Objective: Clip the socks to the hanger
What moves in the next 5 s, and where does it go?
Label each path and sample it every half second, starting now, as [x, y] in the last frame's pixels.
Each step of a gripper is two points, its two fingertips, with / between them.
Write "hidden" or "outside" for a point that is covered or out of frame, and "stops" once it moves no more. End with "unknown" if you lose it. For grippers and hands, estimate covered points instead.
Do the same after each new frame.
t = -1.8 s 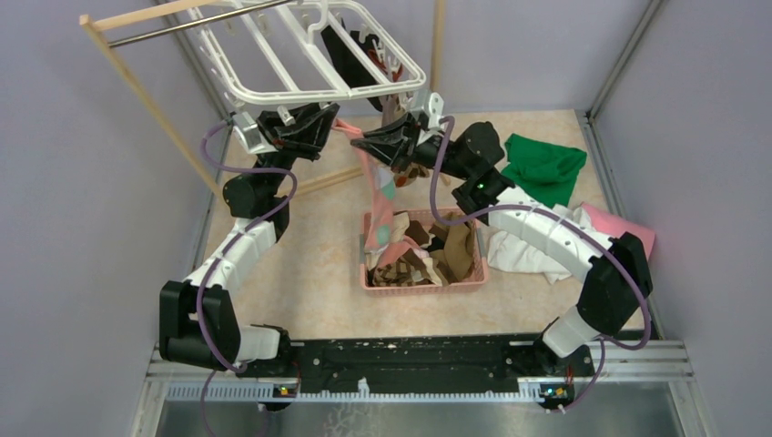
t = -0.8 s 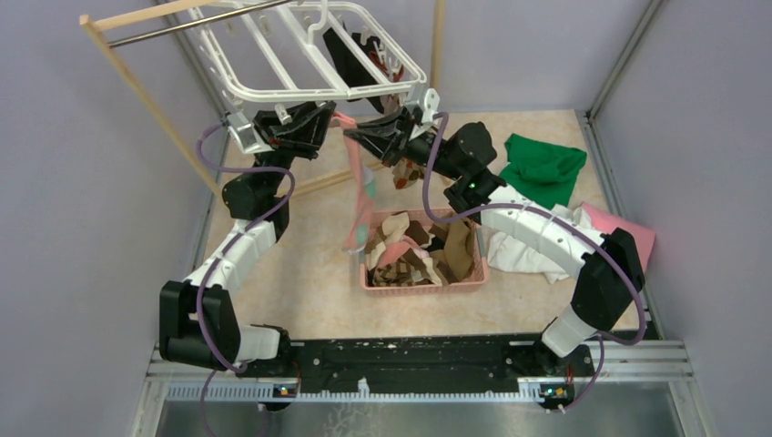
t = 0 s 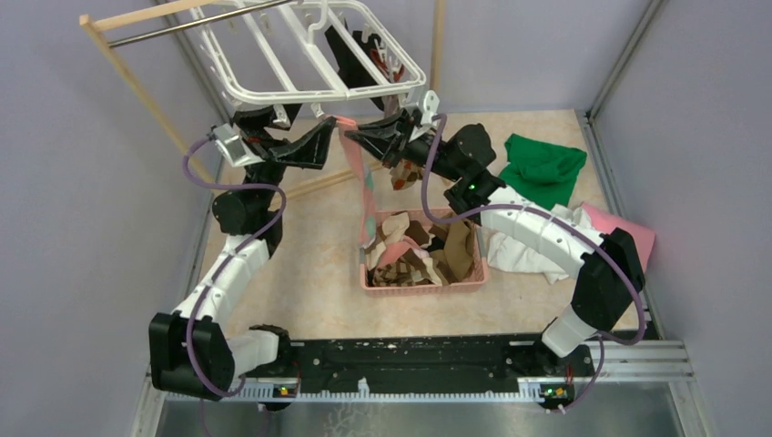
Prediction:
pink patterned sock: [364, 179] [361, 175] [367, 167] [381, 155] [404, 142] [427, 128] [421, 134] [395, 152] [371, 160] [347, 165] [326, 165]
white clip hanger: [306, 42] [306, 42] [306, 42] [308, 45] [313, 51] [317, 56] [318, 56] [311, 55] [303, 50] [305, 41] [307, 37]
robot's left gripper: [304, 92]/[331, 116] [297, 119]/[328, 138] [302, 147]/[333, 163] [301, 159]/[333, 175] [303, 160]/[334, 177] [309, 163]/[339, 183] [311, 163]/[340, 183] [311, 163]/[340, 183] [311, 164]/[340, 184] [312, 168]/[340, 188] [310, 186]/[339, 202]
robot's right gripper: [345, 130]/[346, 129] [351, 131]/[351, 130] [357, 128]/[358, 127] [379, 118]/[379, 117] [416, 95]/[417, 95] [430, 79]/[431, 78] [427, 85]/[429, 83] [423, 93]/[431, 85] [420, 118]/[427, 103] [427, 161]/[430, 140] [426, 210]/[425, 186]

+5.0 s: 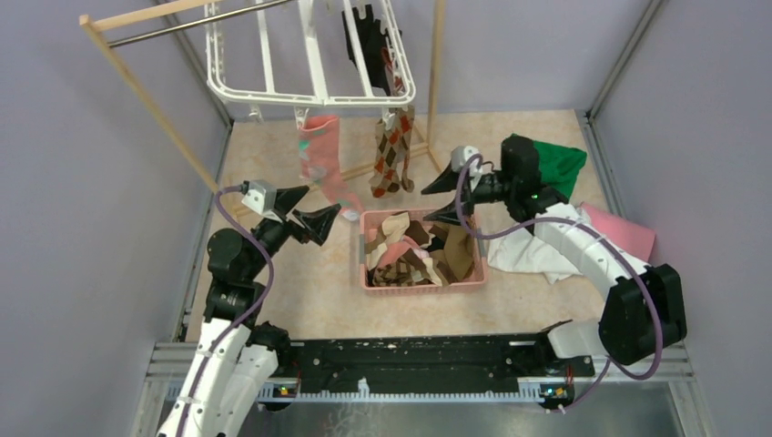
pink patterned sock: [324, 165] [324, 165] [324, 165] [331, 167] [339, 167] [350, 164] [374, 152] [375, 153] [367, 157] [369, 154] [363, 153]
pink patterned sock: [399, 250] [399, 250] [397, 251] [398, 248] [404, 239] [410, 227] [416, 210] [413, 207] [409, 207] [398, 210] [389, 209]
robot's left gripper: [309, 187]/[339, 204] [298, 205]/[329, 217] [294, 210]/[326, 220] [297, 210]/[328, 219] [302, 210]/[331, 218] [315, 207]/[340, 218] [332, 210]/[348, 222] [359, 206]/[368, 213] [389, 201]/[395, 204] [383, 193]/[383, 193] [386, 191]/[386, 191]
robot's right gripper: [422, 216]/[421, 193] [391, 248]/[390, 238] [399, 254]/[399, 242] [401, 254]/[402, 242] [411, 238]/[411, 237] [426, 215]/[426, 214] [427, 190]/[427, 189] [425, 186]/[425, 185] [419, 190]/[419, 189] [417, 213]/[419, 190] [414, 216]/[411, 181]

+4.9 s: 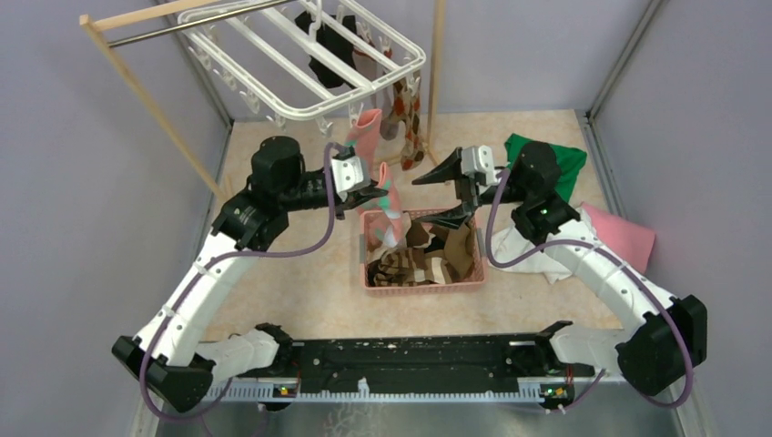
pink patterned sock: [388, 209] [391, 210] [392, 216] [393, 221] [394, 225] [397, 228] [397, 227] [397, 226] [394, 231] [391, 237] [390, 236]
robot's left gripper: [386, 190]/[386, 190] [388, 192]/[388, 192] [389, 199]/[389, 199] [389, 196]/[389, 196] [384, 189]/[389, 204] [353, 188]/[377, 223] [375, 192]/[385, 210] [383, 201]/[383, 201] [378, 205]/[378, 205] [379, 209]/[379, 209] [344, 187]/[367, 213]
robot's right gripper: [415, 217]/[411, 184] [405, 215]/[399, 180] [399, 205]/[394, 175] [394, 198]/[392, 188] [398, 190]/[398, 188] [405, 198]/[405, 196] [401, 191]/[402, 189] [400, 195]/[401, 191] [396, 230]/[397, 201] [395, 220]/[394, 211] [394, 210]/[394, 208]

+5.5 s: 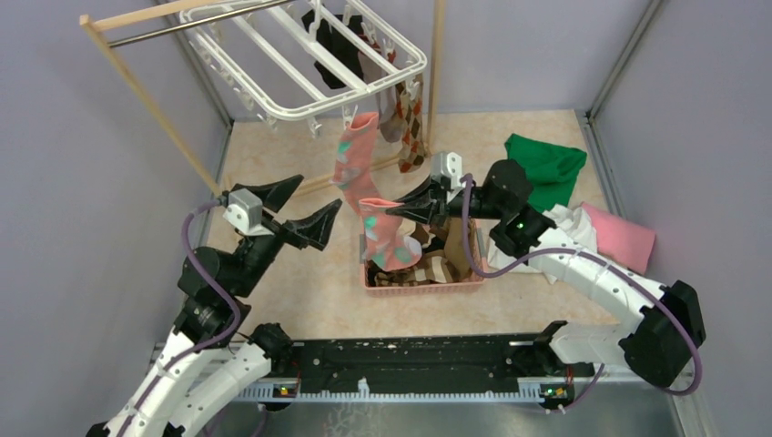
robot's left gripper: [304, 176]/[340, 198] [302, 165]/[340, 186] [293, 182]/[321, 201] [288, 147]/[316, 178] [309, 130]/[338, 160] [303, 123]/[331, 148] [308, 115]/[331, 136] [313, 114]/[334, 132] [314, 113]/[332, 128] [318, 112]/[332, 124] [322, 114]/[328, 120]

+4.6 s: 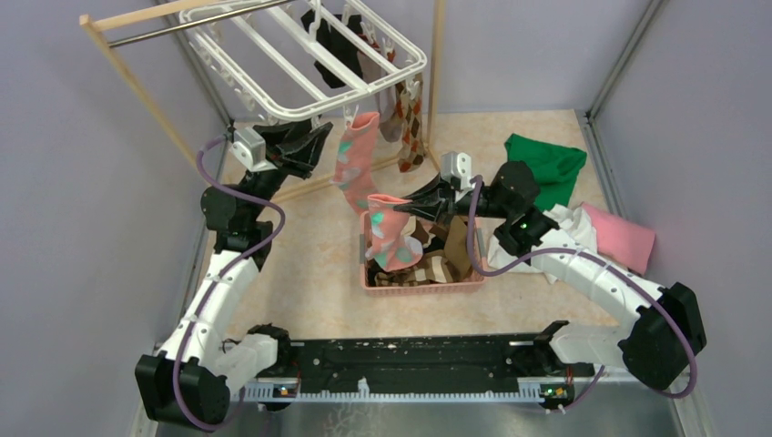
pink patterned sock: [391, 234] [378, 219] [365, 203] [356, 195] stops
robot's right gripper: [394, 204]/[394, 202] [389, 198]/[389, 197] [361, 165]/[361, 163] [346, 156]/[347, 155] [343, 151]/[344, 150] [341, 142]/[342, 140] [343, 155]/[343, 154] stops

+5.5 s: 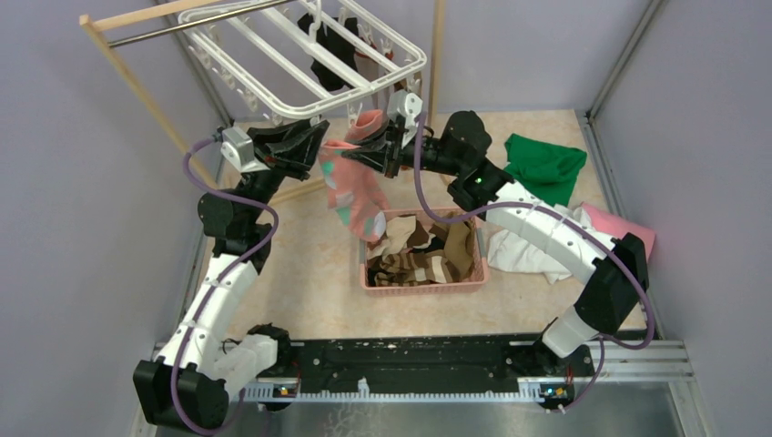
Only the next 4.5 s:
pink patterned sock: [364, 161] [366, 159] [368, 159] [368, 159] [367, 159] [365, 160] [367, 160] [382, 152] [392, 144] [402, 138]
pink patterned sock: [352, 191] [361, 190] [359, 184] [358, 180] [358, 181] [356, 184] [364, 185] [384, 176] [399, 155] [411, 140]
robot's left gripper: [319, 115]/[326, 120] [320, 115]/[326, 121] [322, 116]/[328, 122] [322, 116]/[328, 121] [317, 112]/[329, 122] [295, 115]/[326, 136] [282, 153]/[317, 173] [281, 166]/[317, 184] [288, 170]/[323, 188] [295, 171]/[328, 191]
robot's right gripper: [341, 152]/[342, 150] [348, 146]/[348, 144] [347, 146]/[347, 145] [342, 138]/[342, 136] [343, 137]/[343, 136] [344, 142]/[344, 141] [353, 146]/[353, 144] [397, 120]/[398, 118] [420, 87]/[421, 86] [422, 89]/[423, 88]

